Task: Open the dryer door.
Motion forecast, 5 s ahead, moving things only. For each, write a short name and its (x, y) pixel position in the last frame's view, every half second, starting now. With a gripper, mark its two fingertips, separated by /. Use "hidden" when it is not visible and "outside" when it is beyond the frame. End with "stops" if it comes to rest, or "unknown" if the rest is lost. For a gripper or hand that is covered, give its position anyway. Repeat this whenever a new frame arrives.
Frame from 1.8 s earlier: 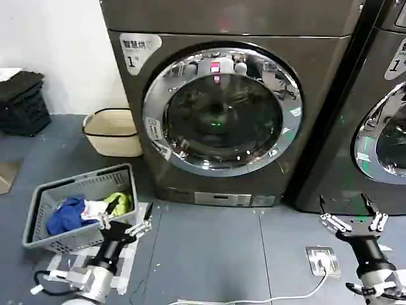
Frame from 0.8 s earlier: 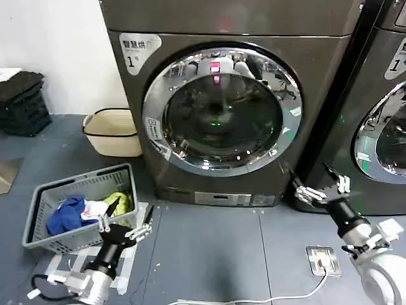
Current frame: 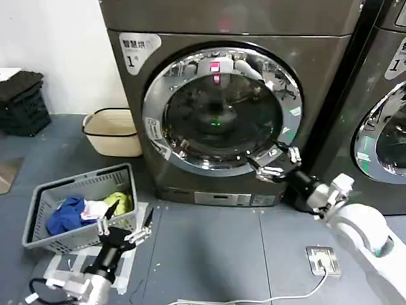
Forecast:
round chrome and glass dryer door: (223, 112) (223, 112) (223, 112) (223, 112) (223, 112) (223, 112) (222, 112) (222, 113) (220, 116) (219, 121) (221, 128)
robot's left gripper: (122, 203)/(150, 209) (121, 203)/(149, 210) (121, 203)/(149, 210) (120, 204)/(149, 211) (120, 203)/(149, 210) (120, 203)/(149, 210) (119, 202)/(148, 209) (119, 201)/(148, 208) (115, 198)/(144, 205) (103, 184)/(131, 190) (82, 167)/(110, 175)
robot's right gripper: (225, 150)/(246, 135) (198, 144)/(217, 127) (176, 144)/(193, 128) (161, 140)/(178, 124) (149, 137)/(166, 121) (139, 134)/(157, 120) (129, 136)/(146, 122) (121, 142)/(138, 127) (119, 155)/(134, 138) (128, 170)/(142, 149) (131, 190)/(143, 165)

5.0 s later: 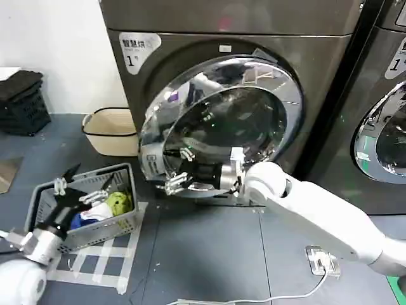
round chrome and glass dryer door: (221, 128) (225, 137) (229, 145) (235, 154) (243, 163) (260, 175) (284, 186) (300, 191) (313, 195) (341, 195) (364, 189)
robot's left gripper: (82, 167)/(110, 175) (85, 153)/(110, 163) (132, 150)/(149, 170) (169, 159)/(181, 183) (196, 167)/(207, 193) (217, 171)/(228, 198) (235, 171)/(247, 198) (249, 168)/(261, 194) (262, 165)/(276, 191) (284, 165)/(298, 191) (301, 162)/(314, 187)
robot's right gripper: (131, 190)/(143, 165) (141, 218)/(149, 187) (166, 241)/(169, 205) (203, 263)/(200, 223) (241, 242)/(247, 205) (325, 224)/(350, 199) outside outside outside stops

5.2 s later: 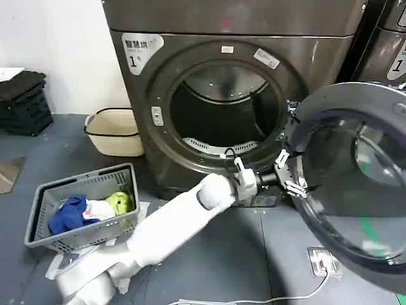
round chrome and glass dryer door: (372, 185) (379, 147) (378, 152) (378, 156) stops
robot's left gripper: (307, 160)/(320, 186) (318, 155)/(332, 180) (320, 155)/(333, 180) (315, 162)/(329, 186) (268, 172)/(285, 194) (177, 177)/(197, 186) (103, 197)/(125, 193) (59, 212)/(79, 198) (53, 214)/(73, 199) (62, 201)/(82, 188) (62, 192)/(82, 178)

